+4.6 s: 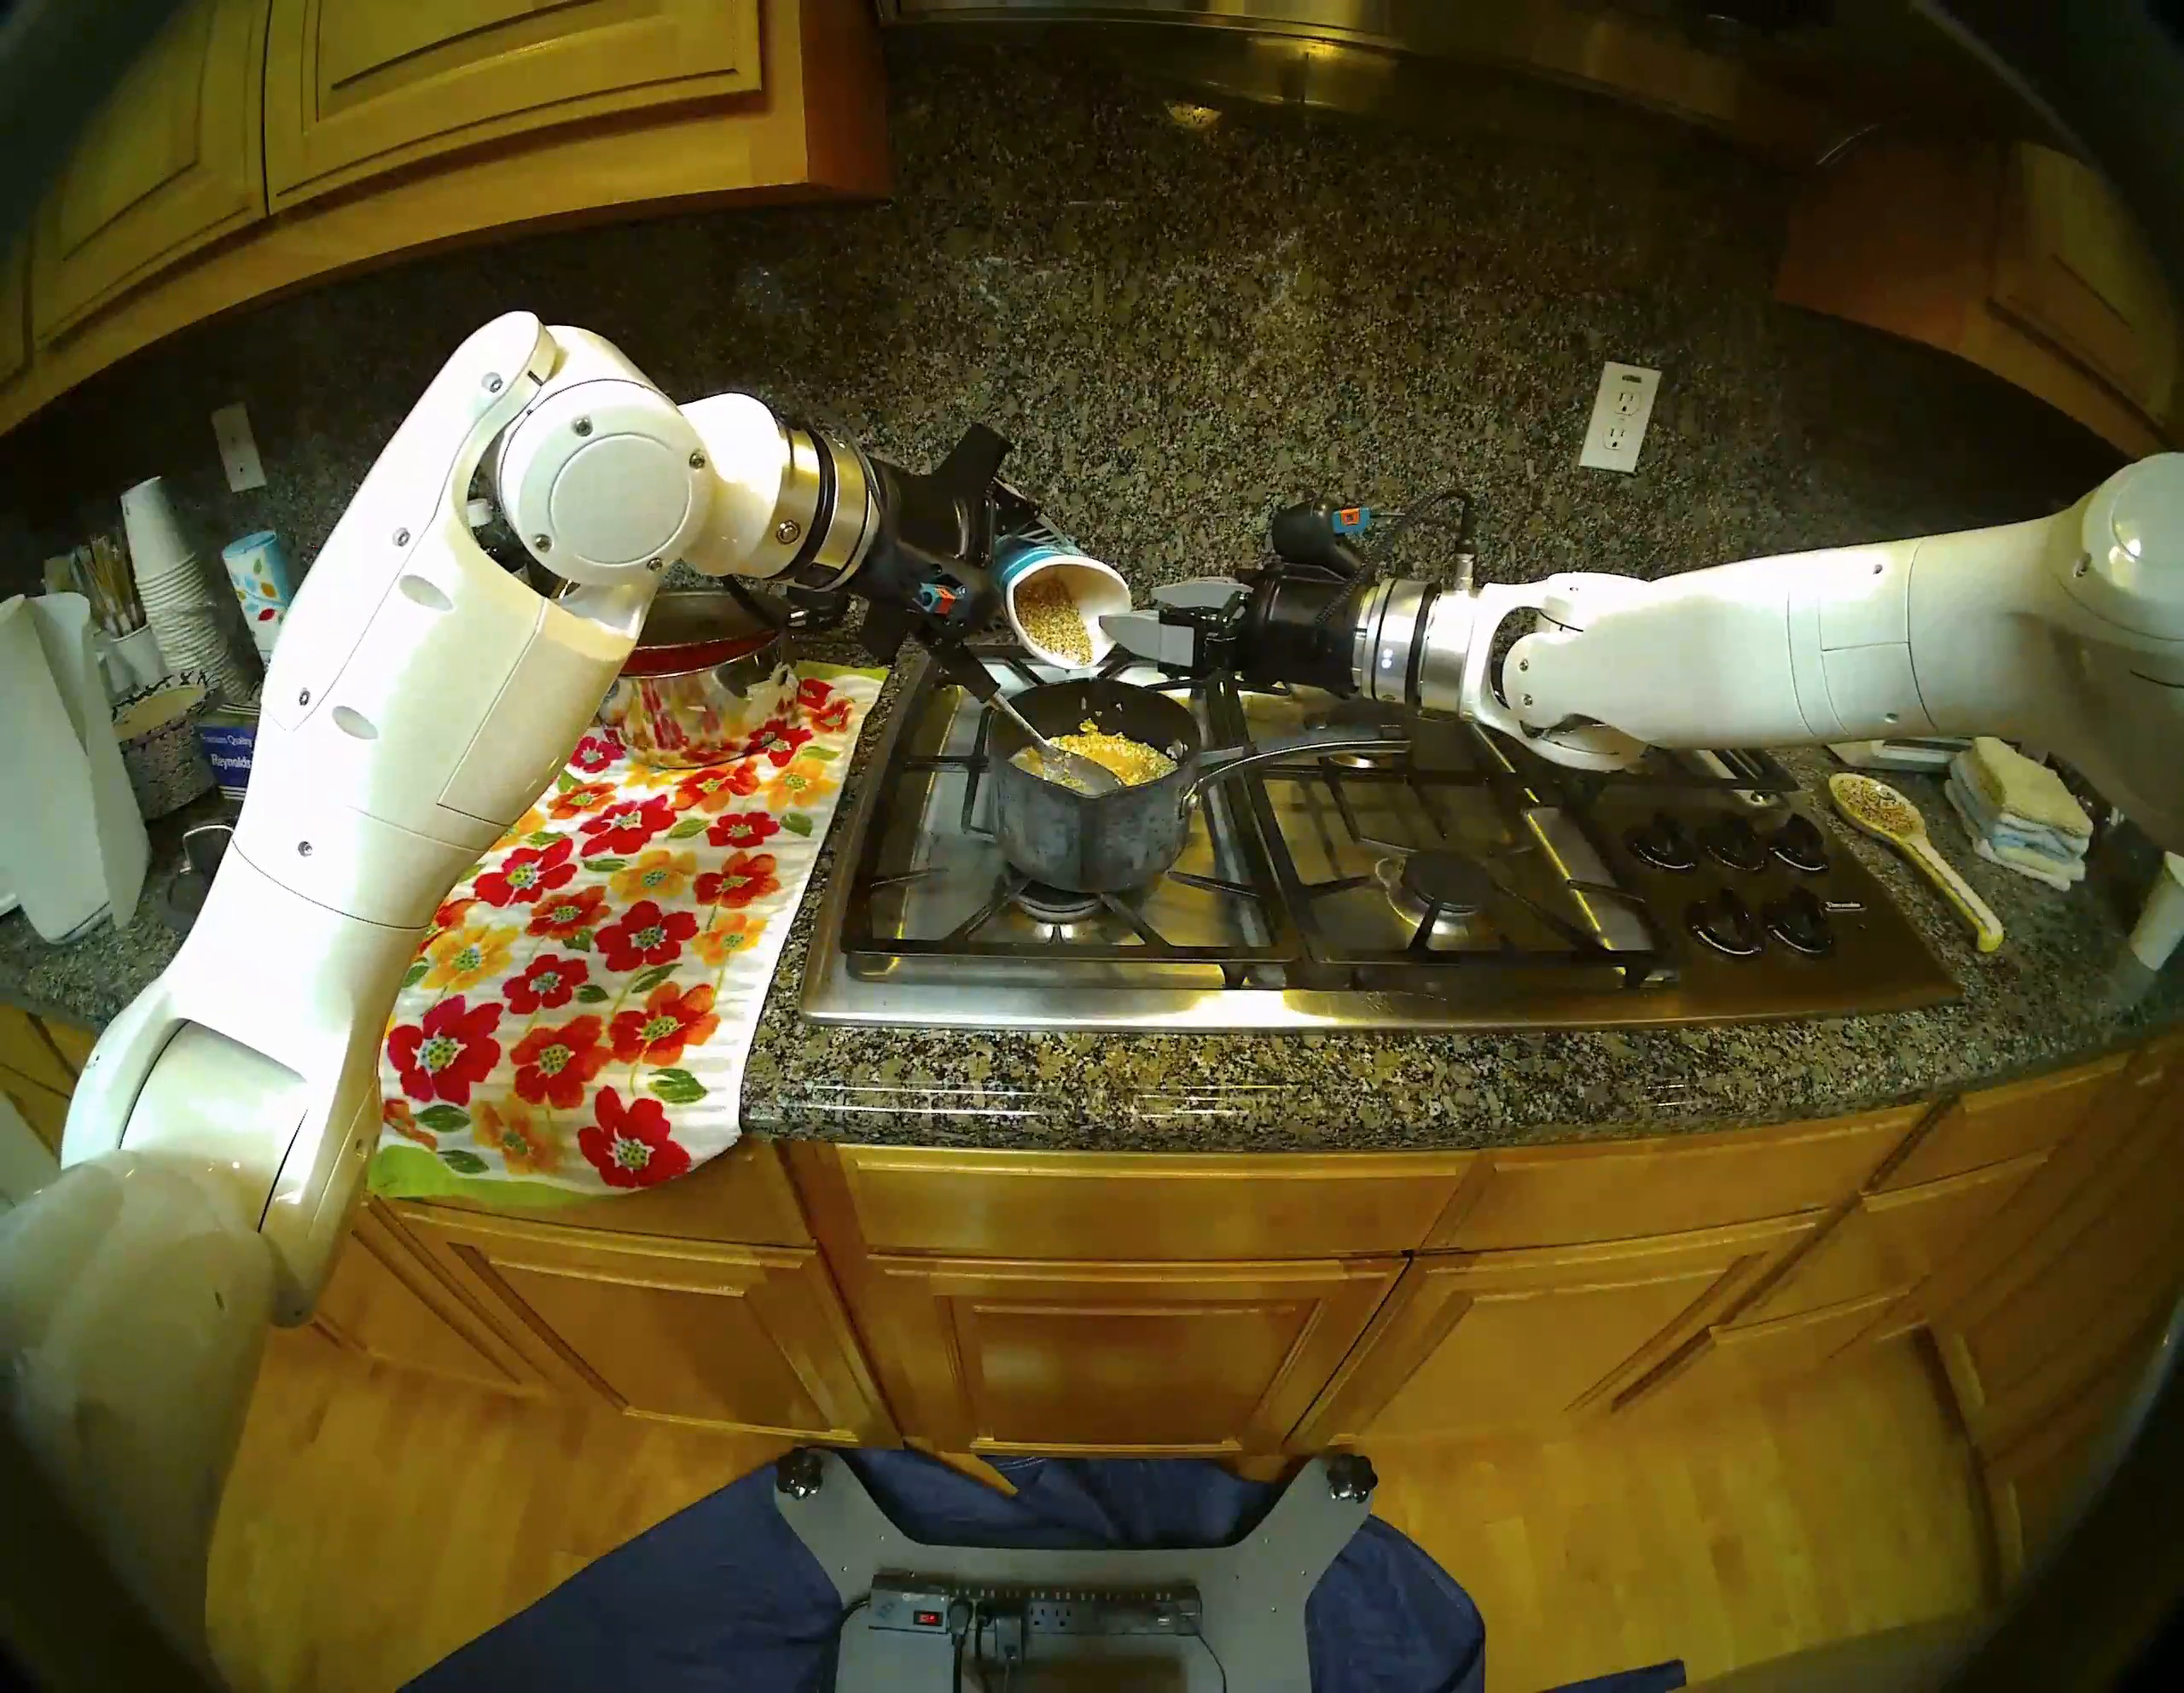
blue and white oatmeal cup: (1061, 597) (1058, 597) (1064, 591) (1070, 585) (1075, 580) (1075, 578) (1066, 573) (1024, 554) (978, 532) (922, 494) (867, 454)
robot's left gripper: (1026, 544)/(986, 609) (1025, 546)/(985, 610) (1033, 546)/(990, 607) (1042, 545)/(996, 603) (1053, 545)/(1006, 598) (1059, 545)/(1010, 597) (1049, 550)/(1003, 603) (1004, 518)/(968, 585) (943, 475)/(915, 550) (894, 411)/(871, 490) (819, 403)/(809, 479)
robot's right gripper: (1203, 603)/(1156, 629) (1227, 605)/(1184, 633) (1278, 550)/(1235, 577) (1313, 525)/(1267, 550) stops

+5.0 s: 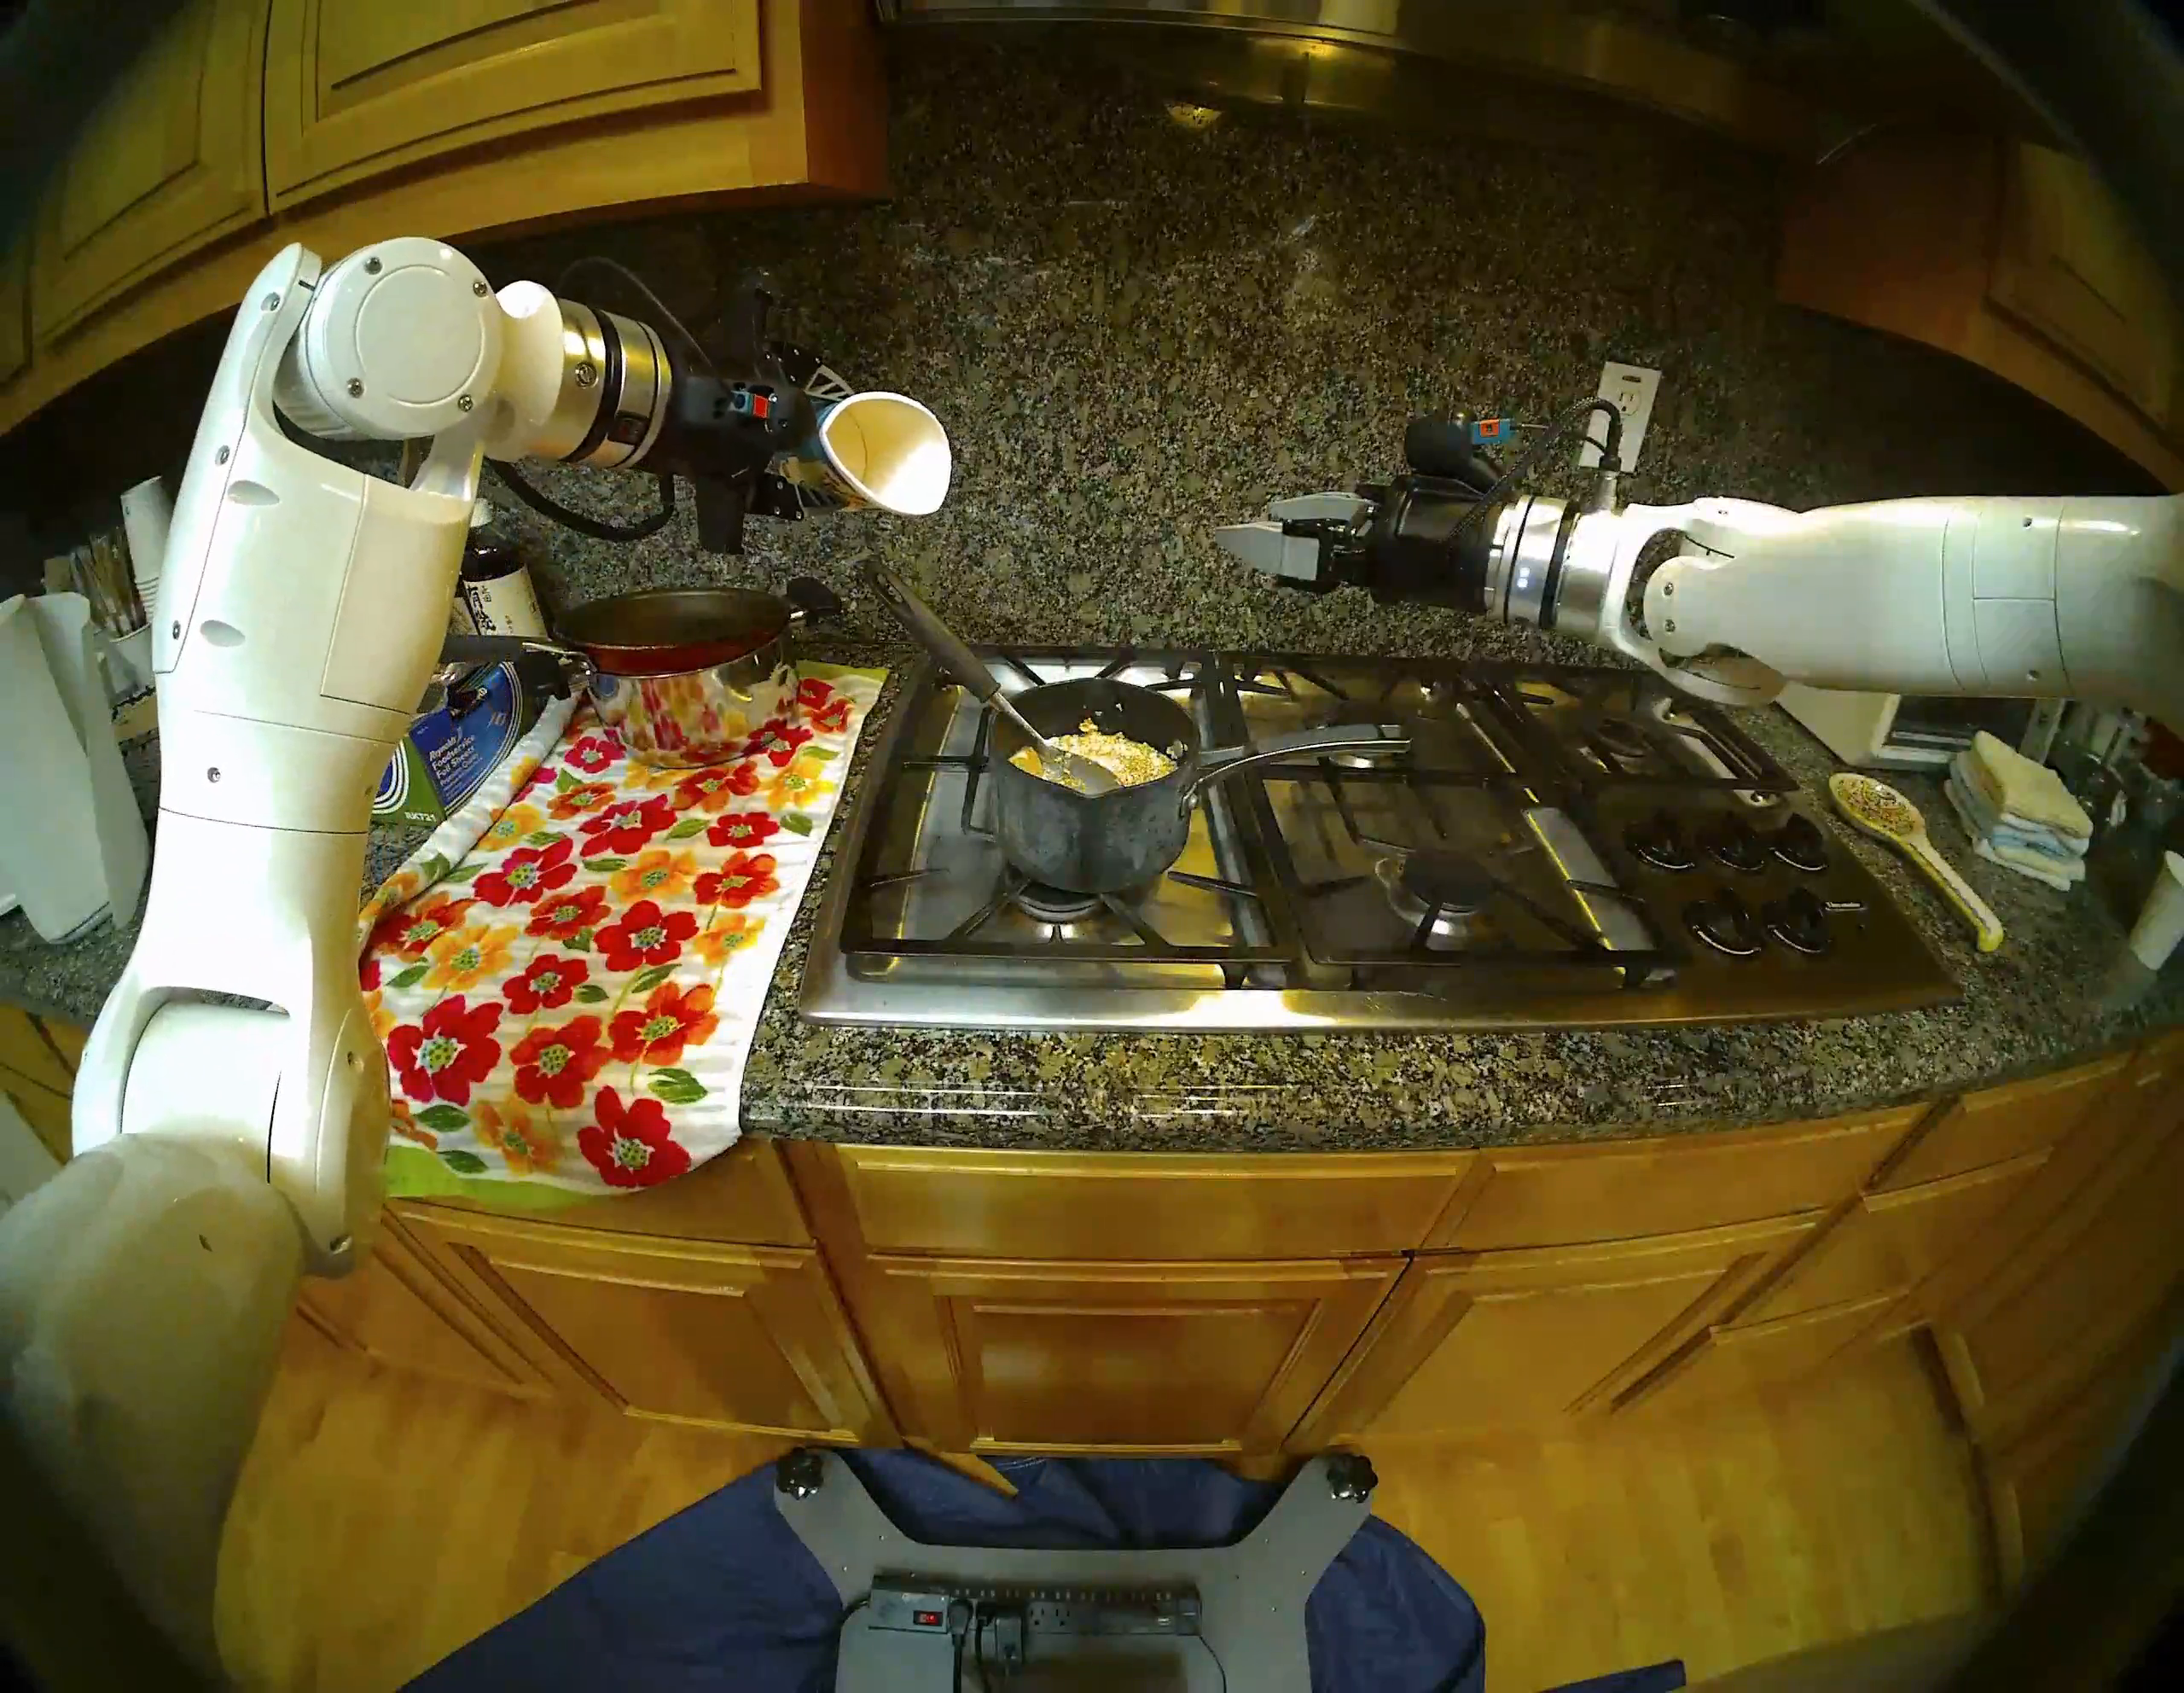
blue and white oatmeal cup: (867, 454) (795, 416) (723, 437) (676, 513) (645, 587) (618, 666) (607, 741) (595, 777) (583, 814) (574, 843) (576, 843)
robot's left gripper: (819, 403)/(809, 479) (741, 367)/(741, 446) (656, 395)/(665, 472) (606, 482)/(621, 552) (577, 566)/(594, 630) (556, 652)/(574, 710) (547, 722)/(563, 780) (525, 781)/(543, 835) (529, 830)/(546, 882) (525, 848)/(543, 899) (520, 832)/(546, 920)

